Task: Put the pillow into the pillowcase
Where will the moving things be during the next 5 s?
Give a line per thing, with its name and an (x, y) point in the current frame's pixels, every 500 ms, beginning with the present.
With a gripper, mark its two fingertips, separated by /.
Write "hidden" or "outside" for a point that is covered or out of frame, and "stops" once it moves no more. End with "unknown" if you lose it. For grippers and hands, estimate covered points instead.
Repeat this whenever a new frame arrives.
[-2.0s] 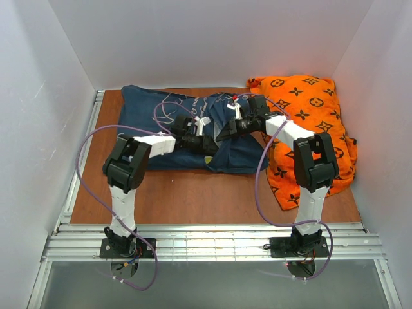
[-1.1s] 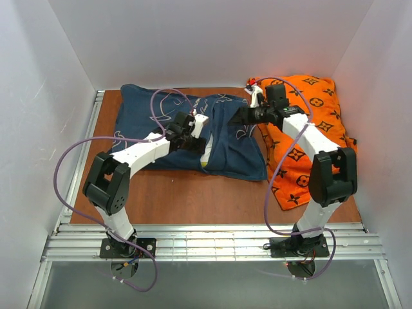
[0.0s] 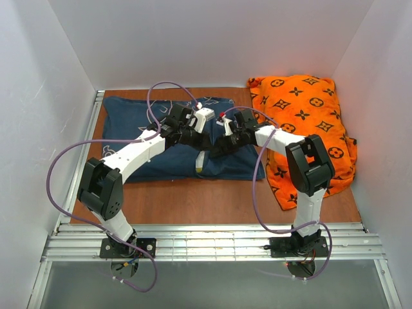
left gripper: (209, 150)/(212, 147) (201, 147)/(204, 144) (193, 137)/(195, 134) (206, 143)/(208, 140) (212, 145)/(214, 142) (212, 150)/(213, 147) (206, 149)/(208, 146) (199, 145)/(202, 143) (192, 142)/(196, 139) (187, 135)/(189, 132) (162, 139)/(163, 133)
right gripper: (212, 156)/(210, 153) (213, 155)/(211, 152) (215, 156)/(213, 153) (217, 155)/(215, 152) (219, 156)/(217, 153) (218, 157)/(216, 154) (214, 156)/(212, 153) (208, 155)/(207, 152) (203, 153)/(202, 150) (207, 150)/(205, 146) (228, 146)/(227, 139)

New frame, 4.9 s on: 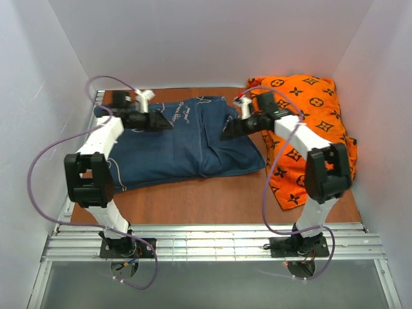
dark blue pillowcase: (176, 142) (175, 142) (176, 137) (176, 132) (164, 116) (176, 135) (185, 153) (186, 156) (187, 148) (189, 141) (189, 155)
left gripper: (171, 129)/(173, 126) (123, 178)/(122, 162) (121, 173)/(120, 162) (118, 167)/(119, 162) (102, 142)/(102, 137) (114, 155)/(112, 146) (123, 179)/(122, 166) (124, 203)/(129, 191) (115, 185)/(118, 180) (98, 139)/(97, 134) (94, 137)/(93, 131)
right gripper: (221, 140)/(221, 135) (254, 170)/(251, 155) (251, 162)/(248, 152) (247, 154)/(245, 149) (259, 124)/(258, 120) (265, 128)/(264, 125) (268, 135)/(267, 132) (269, 143)/(268, 139) (271, 136)/(270, 133) (282, 117)/(281, 114) (295, 114)/(292, 109)

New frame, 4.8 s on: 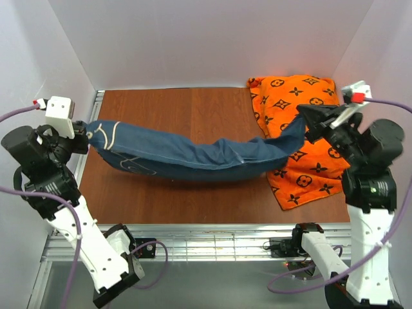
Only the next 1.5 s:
dark blue pillowcase: (192, 154) (184, 155) (175, 155) (169, 155)
left gripper: (89, 138)/(89, 133) (104, 135)/(102, 127) (119, 132)/(115, 121) (131, 130)/(125, 117)
right gripper: (299, 112)/(297, 108) (287, 118)/(284, 113) (275, 125)/(271, 119) (265, 130)/(261, 123)

